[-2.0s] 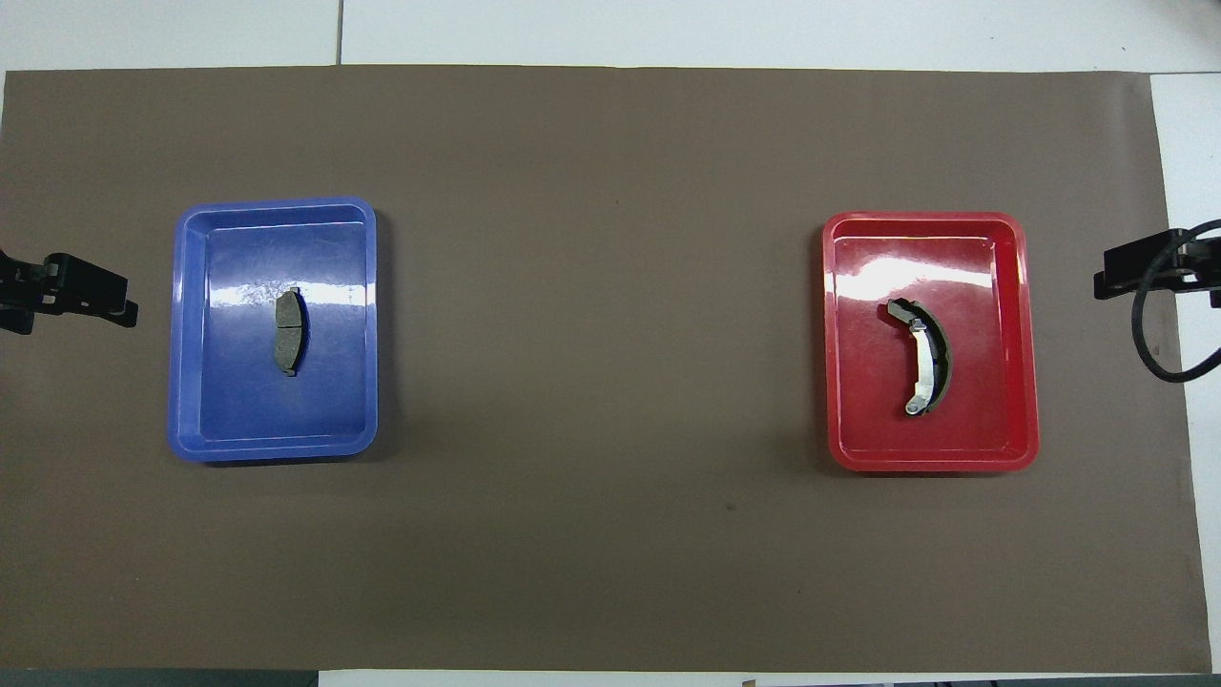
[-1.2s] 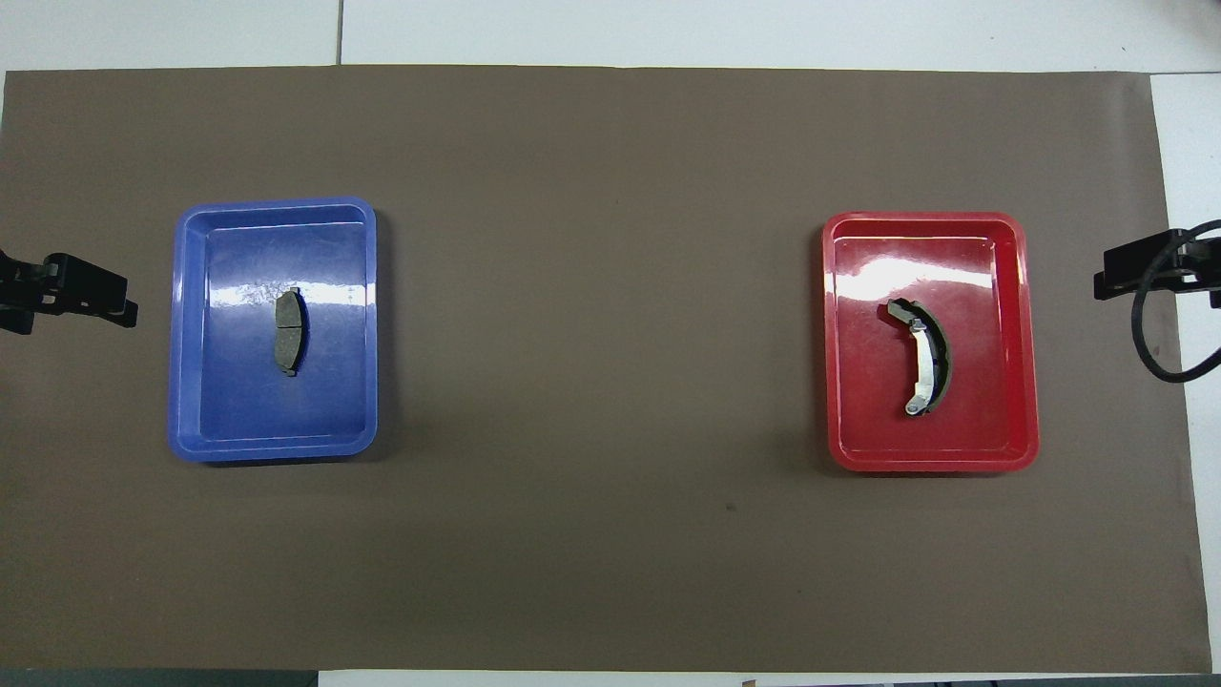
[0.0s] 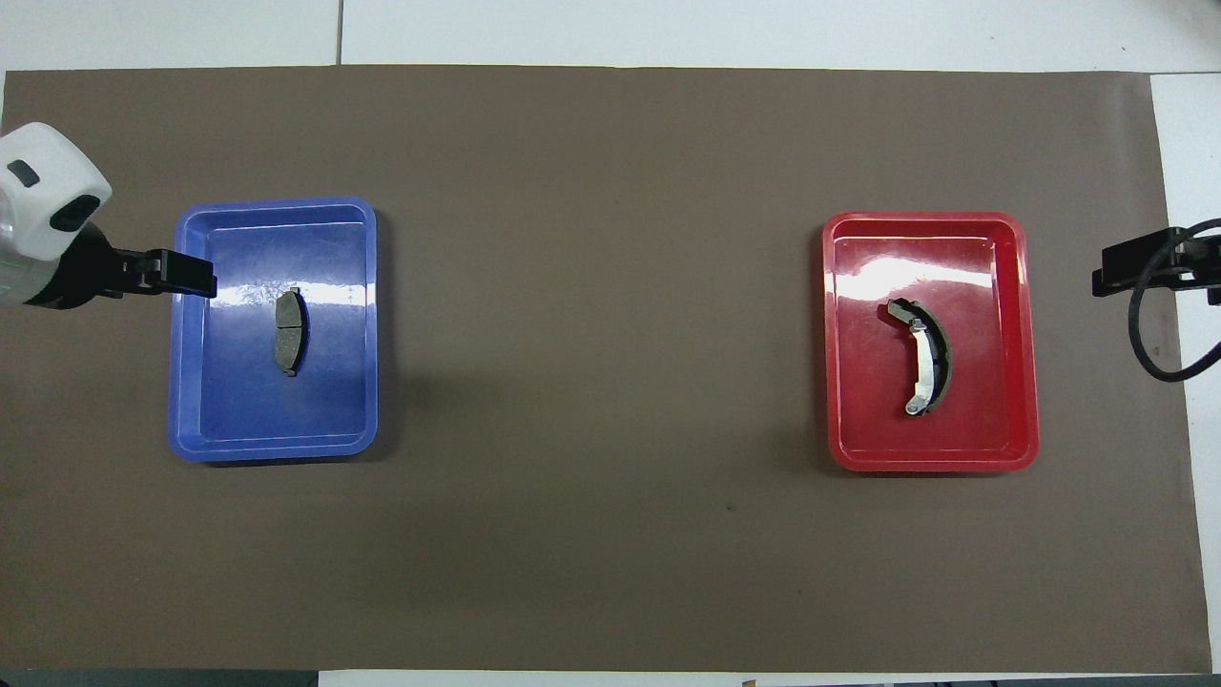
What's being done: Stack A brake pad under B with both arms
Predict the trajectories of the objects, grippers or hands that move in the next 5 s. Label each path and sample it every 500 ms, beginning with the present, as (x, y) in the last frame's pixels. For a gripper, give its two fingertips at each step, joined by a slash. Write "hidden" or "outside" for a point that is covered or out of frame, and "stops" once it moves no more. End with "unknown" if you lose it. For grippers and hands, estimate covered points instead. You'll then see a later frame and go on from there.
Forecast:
small dark brake pad: (290, 332) (290, 332) (290, 332) (290, 332) (289, 330) (294, 318) (466, 332) (584, 340) stops
curved silver and black brake shoe: (923, 355) (923, 355) (923, 355) (923, 355) (923, 355) (924, 354) (927, 344) (934, 315) (858, 324) (749, 326) (659, 329)
robot's left gripper: (207, 284)/(119, 286) (272, 292)/(199, 293) (296, 305)/(227, 307) (300, 319)/(237, 320) (300, 323)/(266, 323) (288, 303)/(261, 302) (470, 312)/(442, 313) (590, 325)/(565, 329) (600, 309)/(549, 317) (439, 284)/(359, 285) (222, 291)/(128, 289)
robot's right gripper: (1212, 288)/(1104, 280) (1133, 305)/(1038, 300) (1016, 325)/(940, 325) (977, 356)/(908, 358) (966, 358)/(902, 363) (947, 355)/(910, 358) (947, 345)/(917, 347) (959, 309)/(927, 316) (879, 322)/(847, 327) (787, 327)/(755, 332) (677, 330)/(646, 329)

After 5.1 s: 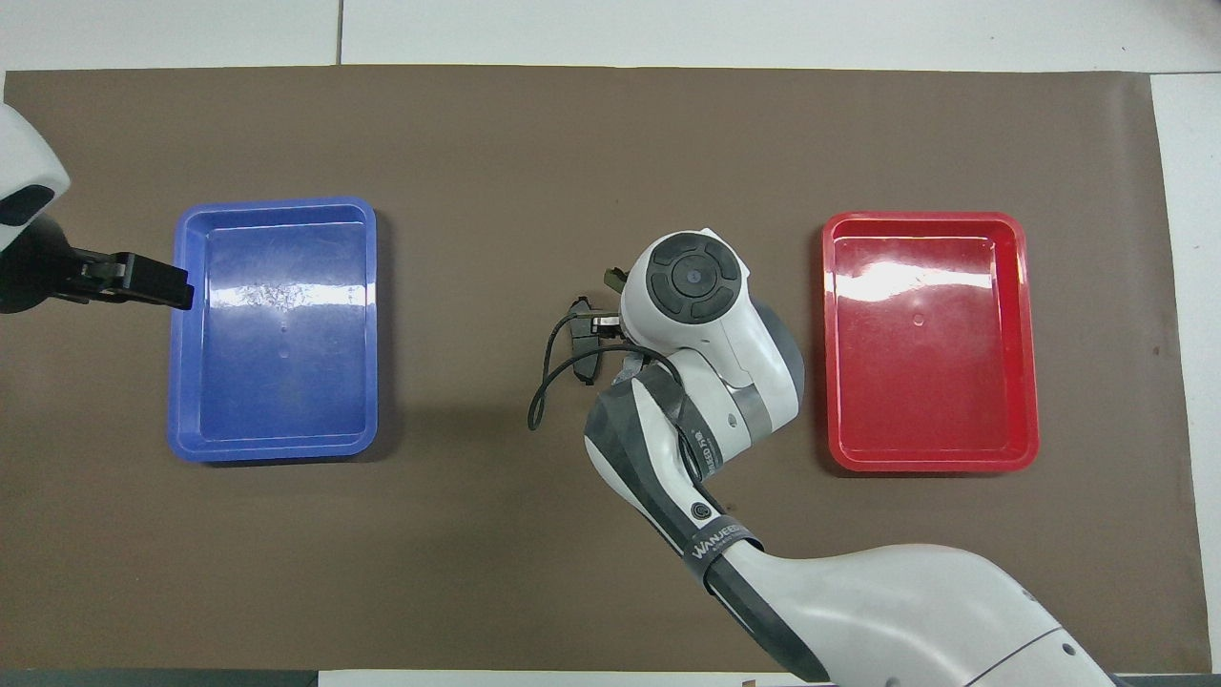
curved silver and black brake shoe: (637, 330) (606, 335) (592, 339) stops
robot's left gripper: (172, 294)/(74, 289) (89, 307)/outside (88, 319)/outside stops
robot's right gripper: (660, 331)/(629, 330) (633, 332)/(602, 332) (621, 335)/(591, 336) (611, 344)/(581, 346) (614, 341)/(584, 343) (615, 341)/(585, 343) (633, 339)/(568, 343) (735, 268)/(661, 263) (939, 295)/(855, 291) (1099, 286)/(1007, 275) (1185, 280)/(1077, 267)

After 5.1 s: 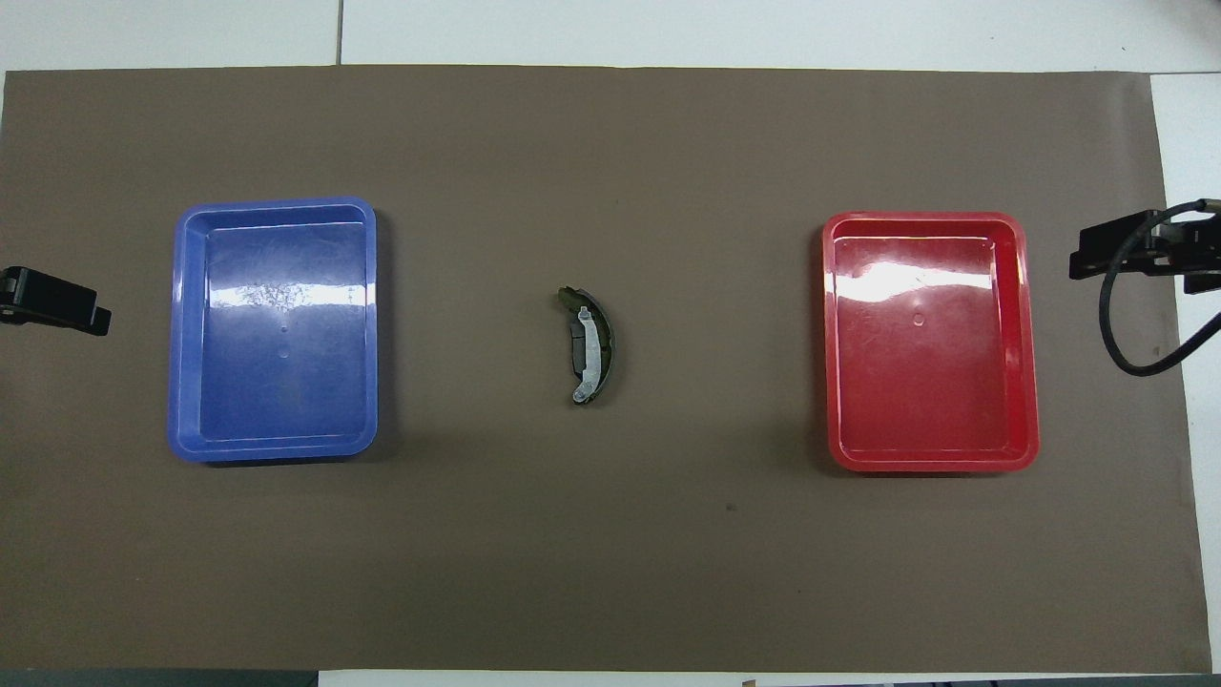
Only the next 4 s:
robot's right gripper: (1191, 278)/(1082, 265) (1201, 297)/(1092, 282) (1211, 296)/(1101, 280) (1213, 317)/(1098, 304) (1212, 328)/(1098, 316) (1213, 322)/(1099, 310) (1202, 315)/(1089, 303) stops

